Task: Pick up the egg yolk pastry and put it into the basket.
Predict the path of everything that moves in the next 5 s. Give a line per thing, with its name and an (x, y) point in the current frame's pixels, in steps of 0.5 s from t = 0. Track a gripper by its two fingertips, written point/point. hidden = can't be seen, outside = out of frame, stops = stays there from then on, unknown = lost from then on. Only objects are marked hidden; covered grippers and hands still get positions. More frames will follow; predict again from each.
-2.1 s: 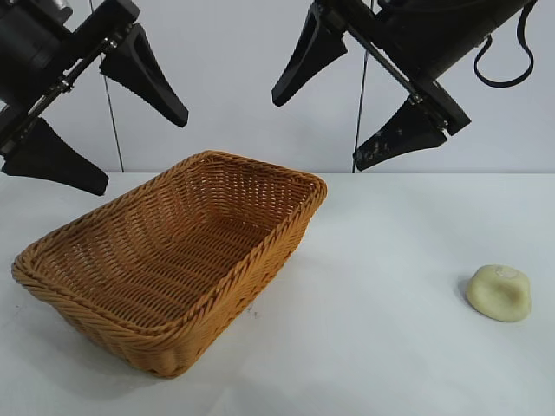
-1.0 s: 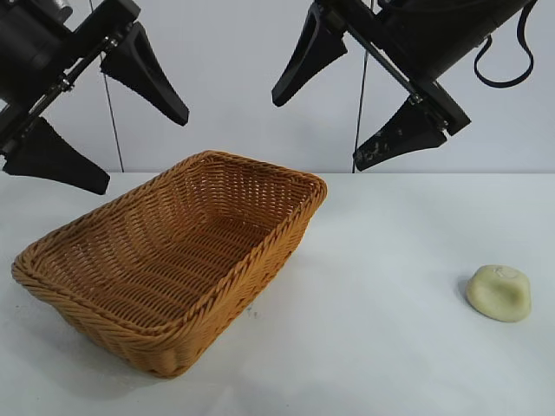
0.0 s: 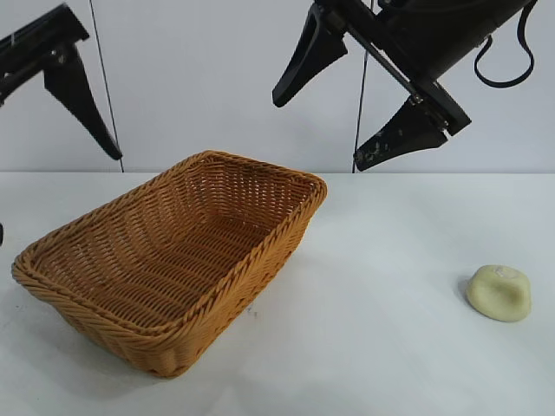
brown wicker basket: (172, 258) (172, 258) (172, 258) (172, 258) (184, 253) (215, 231) (254, 240) (259, 251) (257, 264) (255, 276) (255, 276)
robot's left gripper: (19, 231)/(100, 180) outside/(69, 208) (29, 315)/(98, 267) (56, 372)/(119, 318) (88, 345)/(97, 336) (102, 267)/(112, 260) (124, 265)/(134, 261) (134, 264)/(143, 261) (134, 282)/(143, 280) (111, 291)/(167, 275) (77, 203)/(135, 196)

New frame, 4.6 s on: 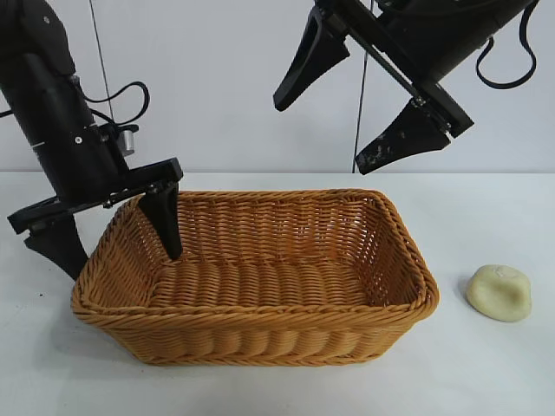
pale yellow egg yolk pastry: (499, 293) (499, 293) (499, 293) (499, 293) (499, 293) (499, 293) (499, 293) (499, 293) (499, 293) (498, 291) (500, 239)
robot's left gripper: (108, 283)/(166, 267) (49, 189)/(108, 185) outside/(14, 185) outside outside stops
robot's right gripper: (295, 124)/(346, 164) (295, 124)/(346, 164) (295, 124)/(346, 164) (295, 124)/(346, 164) (295, 124)/(346, 164) (296, 124)/(346, 165) (324, 157)/(379, 187) (458, 190)/(525, 195) (485, 227)/(549, 235) (473, 312)/(532, 319) (500, 266)/(506, 267)

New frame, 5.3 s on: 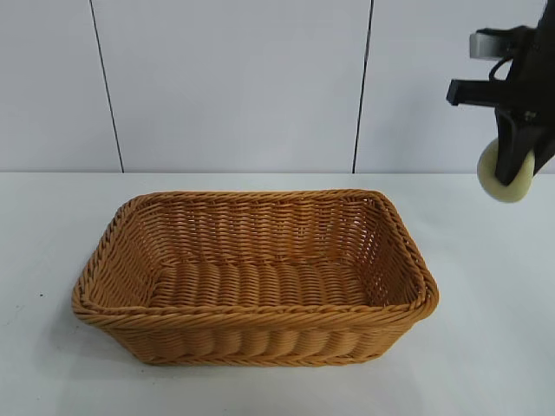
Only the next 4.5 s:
pale yellow egg yolk pastry: (506, 170) (434, 166) (323, 207) (262, 250) (261, 280) stops
robot's right gripper: (510, 188)/(515, 189) (411, 170)/(416, 171) (267, 201)/(272, 201) (264, 270)/(272, 269) (241, 249)/(299, 241) (260, 135)/(316, 132) (410, 115)/(464, 115) (485, 113)/(542, 115) (532, 169)/outside outside

